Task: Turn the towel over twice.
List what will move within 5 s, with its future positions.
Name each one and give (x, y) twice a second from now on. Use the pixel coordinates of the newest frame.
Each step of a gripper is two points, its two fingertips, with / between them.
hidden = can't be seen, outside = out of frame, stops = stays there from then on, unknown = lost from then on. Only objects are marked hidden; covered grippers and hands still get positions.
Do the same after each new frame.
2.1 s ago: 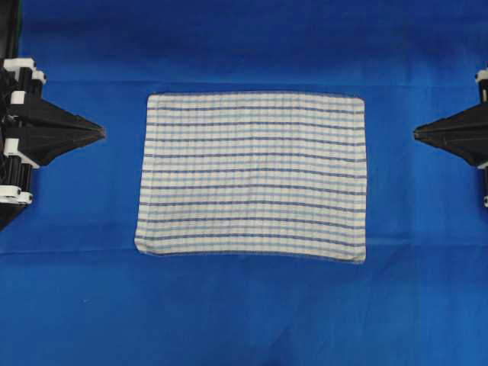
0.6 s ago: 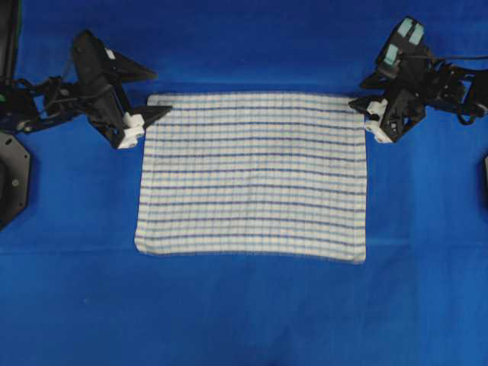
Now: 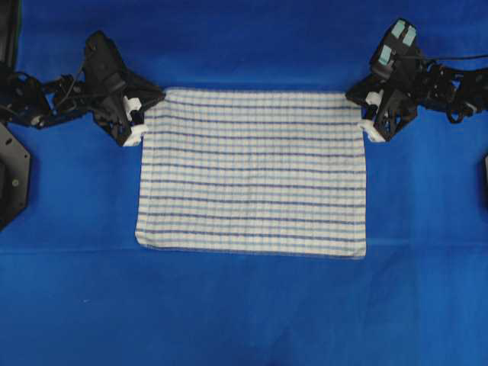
blue-striped white towel: (253, 172) (254, 161) (263, 72) (266, 13) (264, 38) (263, 109) (258, 147) (256, 158) (256, 160) stops
robot's left gripper: (158, 93)/(160, 97) (160, 82)/(162, 86) outside/(152, 2) outside (139, 18)/(141, 23) (150, 159)/(150, 163) (152, 230)/(152, 234) (151, 234)/(151, 238) (161, 212)/(155, 252) (146, 147)/(139, 200) (95, 107)/(93, 164)
robot's right gripper: (350, 104)/(356, 93) (355, 82)/(363, 71) (391, 1)/outside outside (405, 26)/(414, 12) (384, 157)/(389, 145) (369, 224)/(373, 211) (362, 232)/(365, 219) (356, 244)/(363, 201) (379, 189)/(380, 135) (417, 145)/(422, 89)

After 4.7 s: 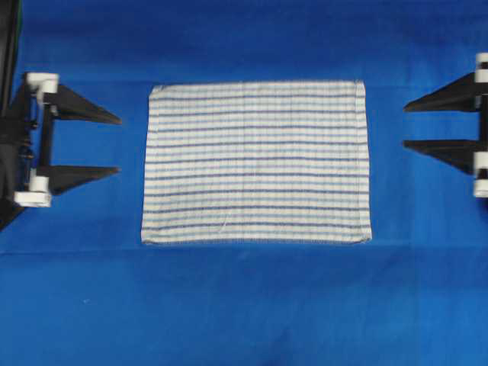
blue-striped white towel: (256, 162) (256, 162) (256, 162) (256, 162) (256, 161) (256, 160) (260, 109) (264, 63) (266, 69) (267, 75) (268, 91)
robot's left gripper: (121, 119)/(118, 174) (97, 101)/(97, 158) (126, 68)/(138, 116) (149, 61)/(166, 99) (157, 72)/(169, 96) (162, 88)/(164, 92) (162, 40)/(164, 44) outside outside (157, 24)/(159, 30) (164, 154)/(164, 159)
robot's right gripper: (406, 158)/(409, 99) (409, 143)/(415, 88) (378, 97)/(397, 54) (357, 94)/(378, 60) (351, 97)/(369, 67) (357, 88)/(363, 77) (374, 38)/(383, 26) outside outside (402, 26)/(413, 12) (381, 153)/(389, 141)

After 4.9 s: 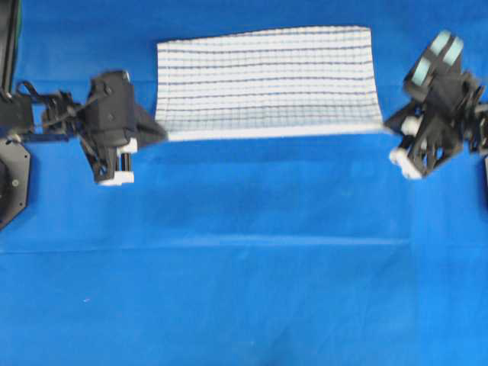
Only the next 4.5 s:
blue-striped white towel: (268, 84) (265, 115) (262, 145) (262, 153) stops
robot's left gripper: (165, 134)/(165, 139) (161, 201)/(161, 206) (157, 226)/(156, 230) (160, 224)/(158, 239) (162, 213)/(154, 249) (146, 166)/(139, 207) (110, 124)/(106, 169) (104, 120)/(101, 165) (70, 113)/(70, 155) (70, 120)/(70, 160)
robot's right gripper: (385, 129)/(394, 117) (373, 209)/(380, 198) (366, 235)/(373, 222) (365, 236)/(372, 223) (359, 235)/(376, 195) (385, 192)/(396, 139) (429, 150)/(441, 95) (432, 146)/(444, 91) (458, 129)/(472, 79) (457, 129)/(471, 84)

